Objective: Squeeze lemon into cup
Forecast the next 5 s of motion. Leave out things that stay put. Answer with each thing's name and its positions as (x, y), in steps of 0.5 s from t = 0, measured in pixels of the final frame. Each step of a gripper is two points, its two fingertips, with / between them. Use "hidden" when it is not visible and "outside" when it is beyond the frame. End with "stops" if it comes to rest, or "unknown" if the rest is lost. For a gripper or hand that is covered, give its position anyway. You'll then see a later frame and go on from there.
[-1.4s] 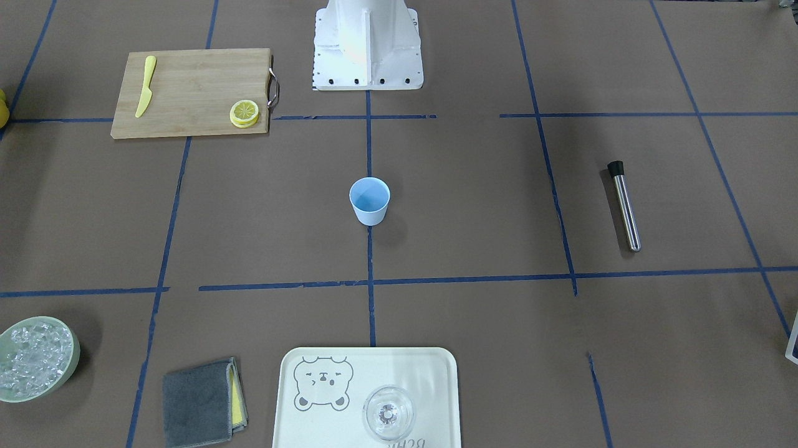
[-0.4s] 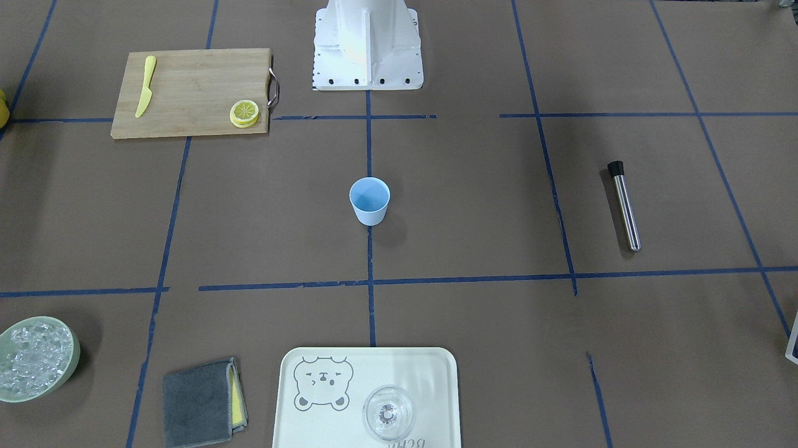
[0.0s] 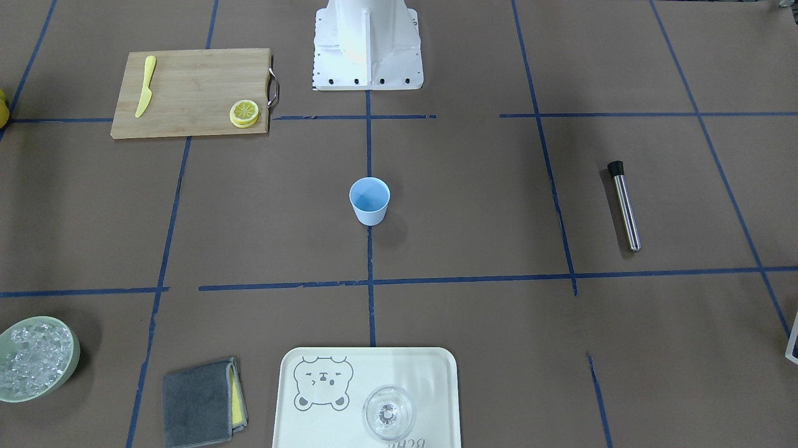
robot's right gripper: outside (18, 205)/outside (137, 169)/(87, 173) (214, 133)/(171, 136) (253, 107)/(214, 111) (260, 104)/(221, 107) (266, 107)/(227, 110) (264, 109)/(228, 112) (260, 112)/(228, 114) (257, 114)/(229, 116) (254, 117)/(229, 118)

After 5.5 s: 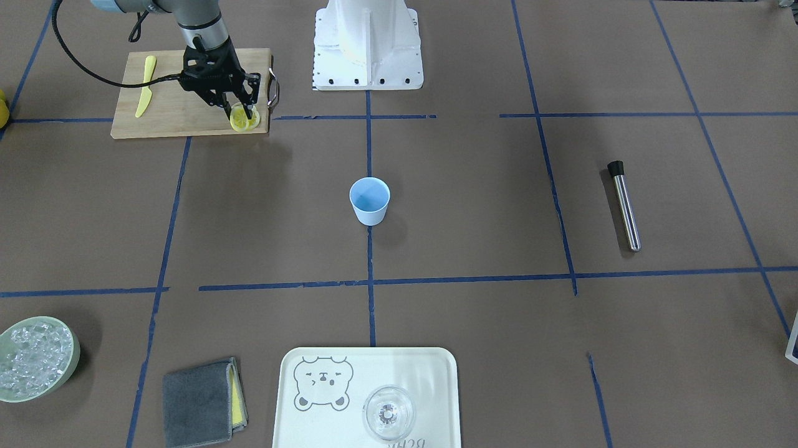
lemon slice: (239, 118) (237, 111) (246, 109) (284, 120) (323, 131) (346, 153) (362, 182) (368, 196) (369, 202) stops
robot's left gripper: outside outside outside outside outside outside outside outside outside outside outside/(746, 153)
robot's right gripper: (250, 117)/(231, 118) (248, 113)/(231, 114) (248, 98)/(230, 100) (263, 86)/(245, 88) (331, 117)/(311, 117) (370, 163)/(349, 162) (380, 190)/(360, 189) (382, 191)/(357, 189) (390, 189)/(345, 186) (351, 195)/(302, 192) (260, 202)/(206, 205)

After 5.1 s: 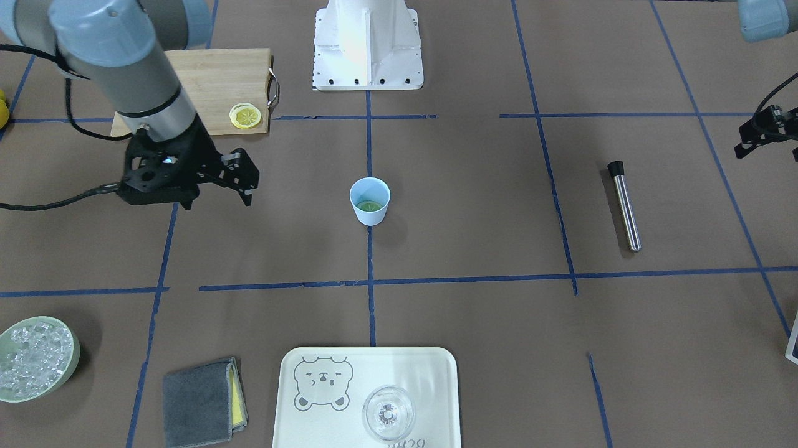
steel muddler with black tip: (625, 205) (625, 205) (625, 205) (625, 205) (625, 205) (625, 205) (625, 205) (615, 200) (605, 195) (569, 185) (492, 168)
robot's left gripper: (793, 157)/(740, 154) (708, 169)/(664, 165) (664, 188)/(624, 185) (651, 202)/(611, 200) (653, 214)/(613, 212) (651, 216)/(611, 214) (641, 216)/(613, 214) (632, 214)/(619, 213) (636, 204)/(621, 202) (569, 197)/(552, 194) (501, 170)/(484, 165)
robot's right gripper: (248, 202)/(194, 206) (115, 193)/(55, 204) (6, 179)/outside outside outside outside outside outside outside outside outside

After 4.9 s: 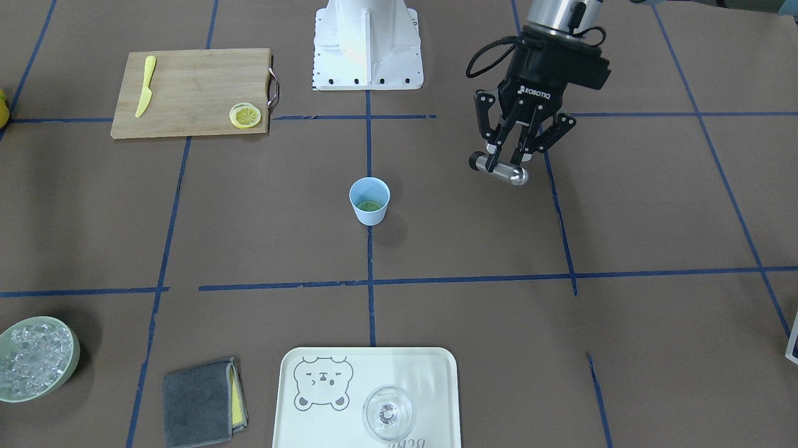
steel muddler with black tip: (499, 168) (463, 168) (428, 169) (395, 170) (386, 178) (376, 185) (374, 183) (376, 182) (433, 186) (490, 190) (542, 192)
robot's left gripper: (508, 178)/(490, 173) (466, 144)/(448, 137) (430, 159)/(414, 152) (401, 179)/(385, 173) (388, 187)/(373, 181) (382, 195)/(367, 189) (382, 200)/(368, 195) (376, 189)/(362, 183) (381, 172)/(364, 164) (448, 194)/(432, 186) (563, 203)/(547, 196)

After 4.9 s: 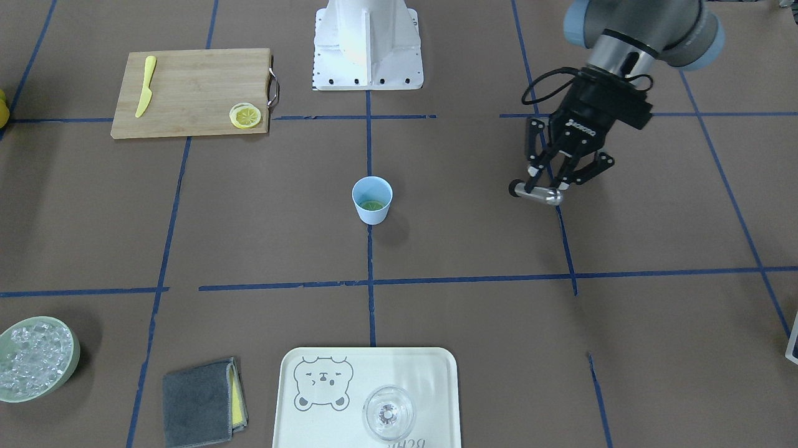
steel muddler with black tip: (536, 193) (569, 188) (603, 183) (633, 179) (636, 184) (639, 189) (642, 194) stops
robot's left gripper: (541, 203)/(526, 196) (618, 196)/(604, 191) (652, 190)/(637, 189) (637, 189)/(624, 188) (631, 192)/(618, 192) (638, 197)/(626, 196) (651, 203)/(637, 203) (677, 204)/(638, 206) (737, 213)/(690, 213) outside/(784, 195) outside

